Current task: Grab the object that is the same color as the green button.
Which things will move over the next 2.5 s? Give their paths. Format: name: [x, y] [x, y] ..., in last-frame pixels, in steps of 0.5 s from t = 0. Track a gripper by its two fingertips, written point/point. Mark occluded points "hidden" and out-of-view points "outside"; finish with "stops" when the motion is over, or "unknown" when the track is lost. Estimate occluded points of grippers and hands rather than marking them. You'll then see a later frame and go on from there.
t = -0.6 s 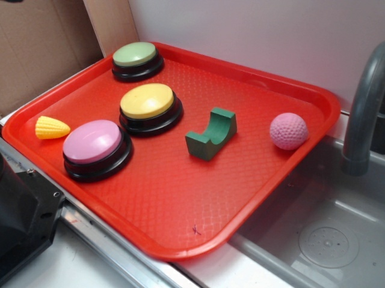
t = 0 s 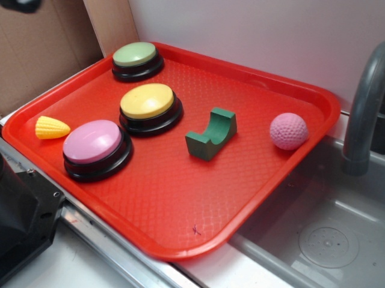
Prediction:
black robot gripper: outside outside outside [150, 94]/[187, 105] [171, 116]/[204, 129] [191, 138]/[221, 154]

